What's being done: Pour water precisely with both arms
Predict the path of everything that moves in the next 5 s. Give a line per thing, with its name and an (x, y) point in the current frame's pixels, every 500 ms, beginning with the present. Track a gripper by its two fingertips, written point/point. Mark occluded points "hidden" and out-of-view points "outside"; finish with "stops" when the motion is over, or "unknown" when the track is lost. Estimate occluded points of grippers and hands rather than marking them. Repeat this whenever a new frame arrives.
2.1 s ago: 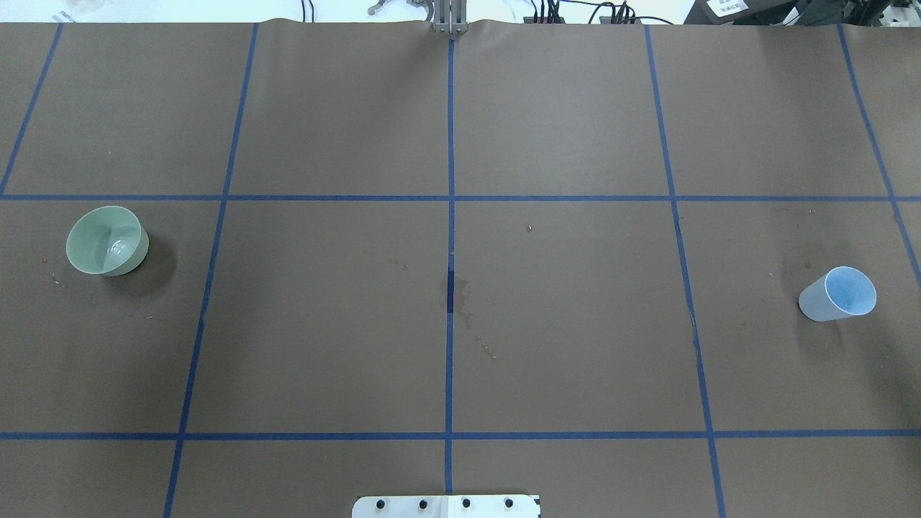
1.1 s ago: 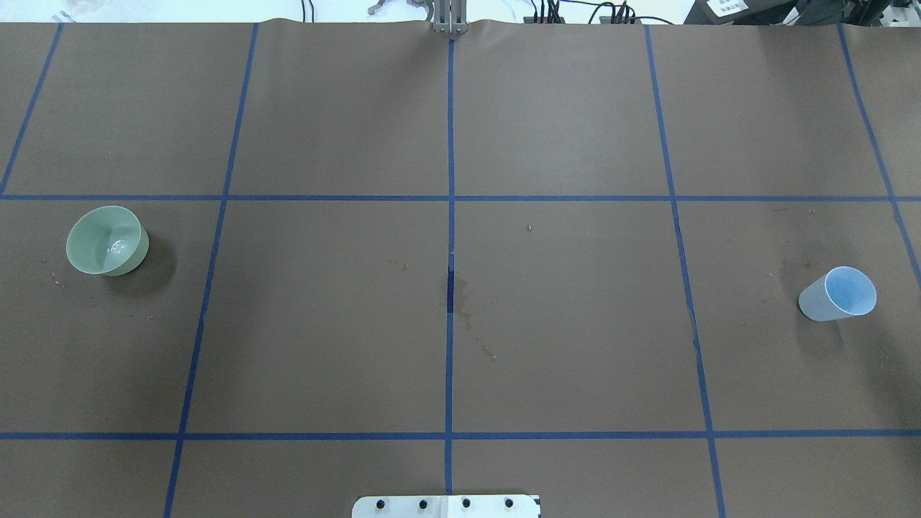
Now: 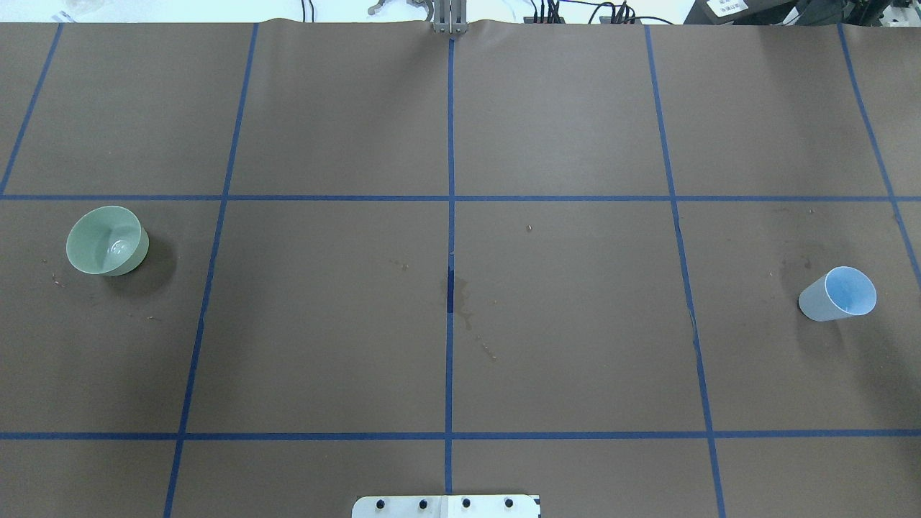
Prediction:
pale green bowl: (106, 240) (106, 240) (106, 240) (106, 240) (106, 240) (106, 240) (106, 240) (106, 240) (118, 234) (201, 198) (279, 207)
robot's left gripper: outside outside outside outside outside outside/(20, 223) (30, 227)/(79, 229) (49, 234)/(88, 235) (79, 233)/(81, 233) (148, 196)/(149, 196) (299, 215)/(300, 215)
robot's right gripper: outside outside outside (919, 242)/outside stops

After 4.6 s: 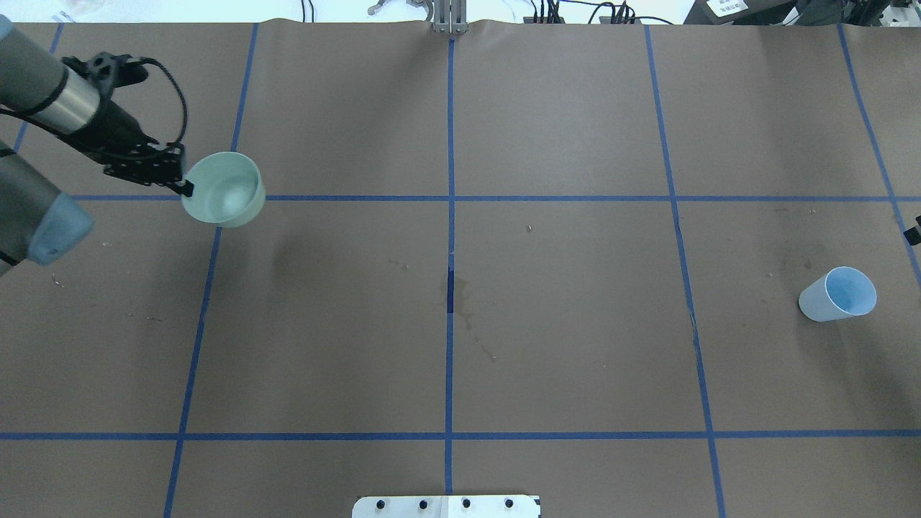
pale green bowl: (223, 189) (296, 213) (370, 237) (443, 261) (445, 269) stops
robot's left gripper: (181, 191)/(182, 191) (331, 229)/(332, 229) (399, 261)/(400, 260) (411, 265)/(412, 265) (408, 272)/(421, 271) (397, 251)/(434, 247) (385, 227)/(427, 222) (378, 227)/(420, 221) (369, 230)/(412, 224) stops
robot's right gripper: (912, 241)/outside (913, 241)/outside (914, 244)/outside (915, 245)/outside (915, 245)/outside (911, 242)/outside (907, 243)/outside outside outside (915, 333)/outside (888, 322)/(912, 284)

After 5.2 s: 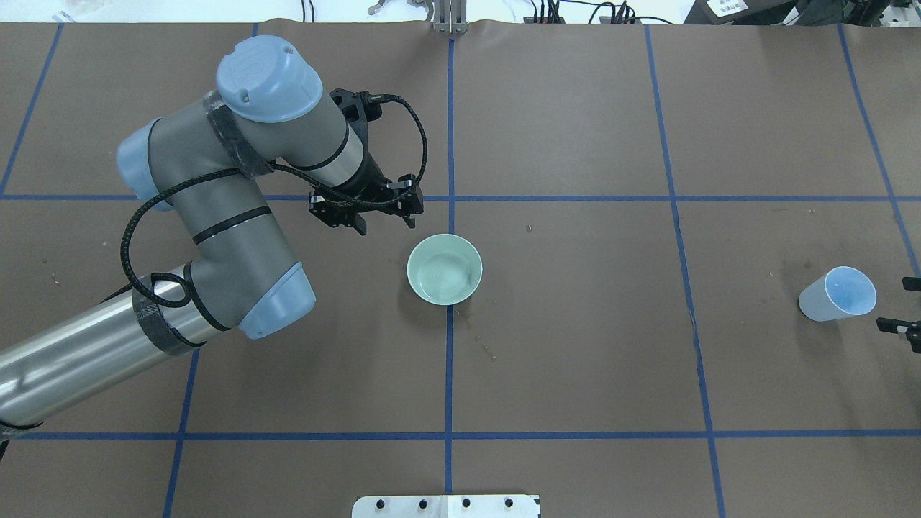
robot's left gripper: (364, 228)/(408, 222) (359, 228)/(403, 222) (359, 227)/(403, 221) (357, 222)/(402, 216) (357, 220)/(401, 213) (355, 218)/(400, 211) (354, 217)/(399, 210) (353, 216)/(399, 209) (349, 217)/(395, 209) stops
robot's right gripper: (876, 323)/(900, 285) (861, 327)/(886, 288) (859, 329)/(883, 291) (857, 330)/(882, 293) (854, 336)/(879, 298) (842, 330)/(867, 292) (832, 326)/(857, 288) (826, 320)/(852, 283) (821, 317)/(847, 280) (818, 315)/(842, 280) (817, 313)/(839, 281)

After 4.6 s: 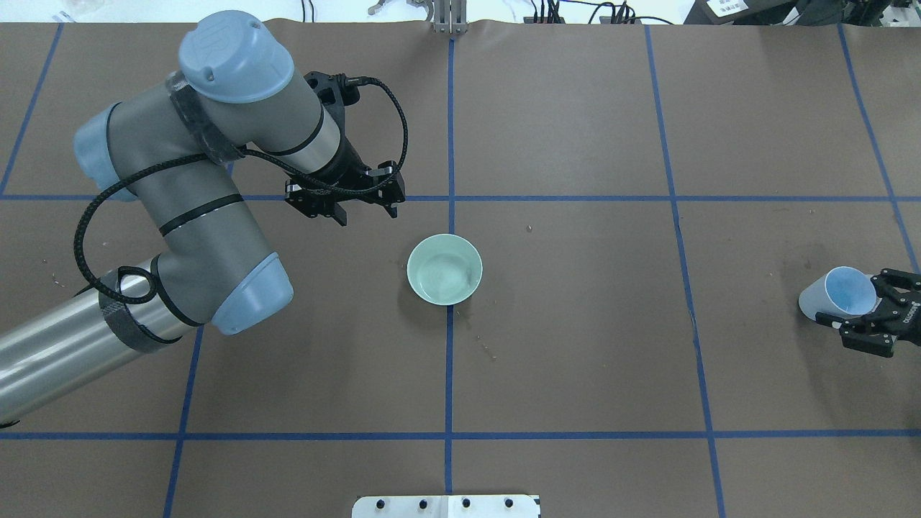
light blue cup: (838, 294) (827, 288) (817, 282) (778, 273) (707, 261) (636, 249) (556, 251) (510, 265) (505, 271) stops
robot's left gripper: (346, 218)/(391, 211) (345, 218)/(391, 211) (344, 215)/(390, 208) (315, 188)/(362, 178) (272, 172)/(318, 165) (226, 166)/(272, 163) (182, 162)/(227, 165) (155, 162)/(200, 166) (150, 164)/(195, 168) stops
robot's right gripper: (817, 315)/(841, 280) (817, 312)/(837, 282) (812, 307)/(831, 279) (766, 273)/(786, 248) (698, 228)/(722, 205) (606, 244)/(635, 219) (525, 276)/(557, 248) (506, 288)/(537, 259) (493, 293)/(521, 262) stops

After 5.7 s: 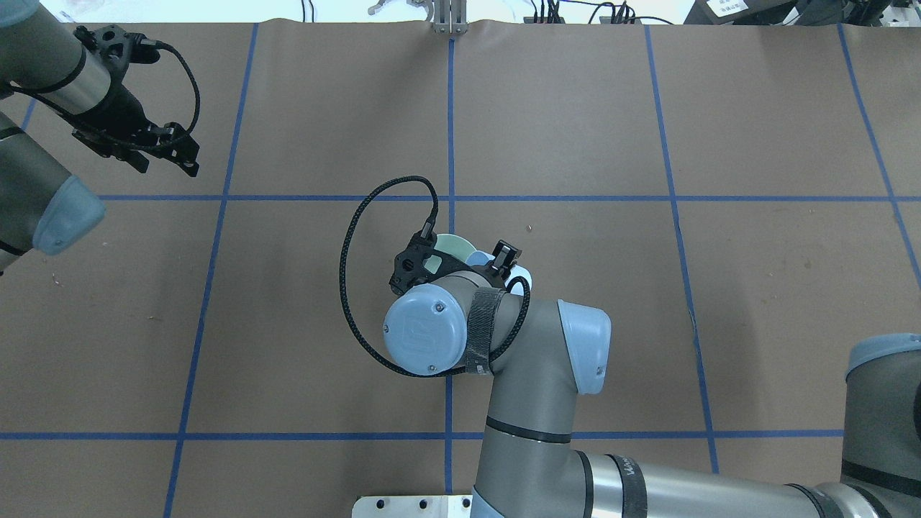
light blue cup: (499, 273) (496, 273) (493, 273) (491, 272) (488, 271) (488, 268) (487, 264) (520, 254) (559, 243) (599, 231) (673, 223)
robot's right gripper: (489, 297)/(509, 262) (486, 297)/(505, 261) (485, 297)/(502, 260) (486, 294)/(499, 255) (483, 289)/(496, 249) (485, 286)/(495, 246) (484, 284)/(495, 243) (468, 278)/(487, 241) (496, 260)/(527, 228) (576, 246)/(612, 216) (666, 237)/(708, 215)

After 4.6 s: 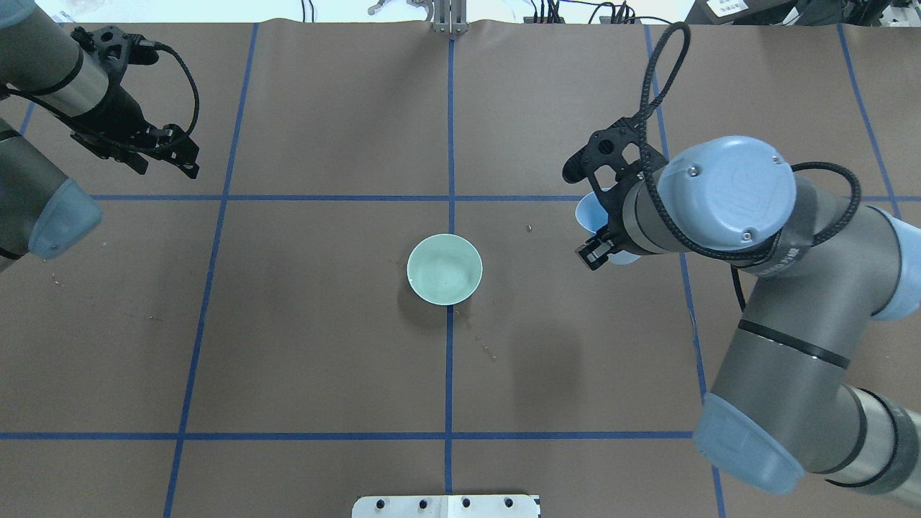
light blue cup: (609, 229) (694, 221) (794, 234) (813, 228) (811, 230) (809, 232) (807, 236) (807, 239) stops
robot's right gripper: (594, 245)/(632, 216) (697, 236)/(739, 216) (773, 249)/(808, 239) (791, 231)/(826, 223) (805, 232)/(839, 225) (793, 238)/(826, 231) (783, 242)/(815, 234) (783, 245)/(816, 236) (784, 253)/(828, 241) (823, 280)/(865, 266) (856, 300)/(897, 285)

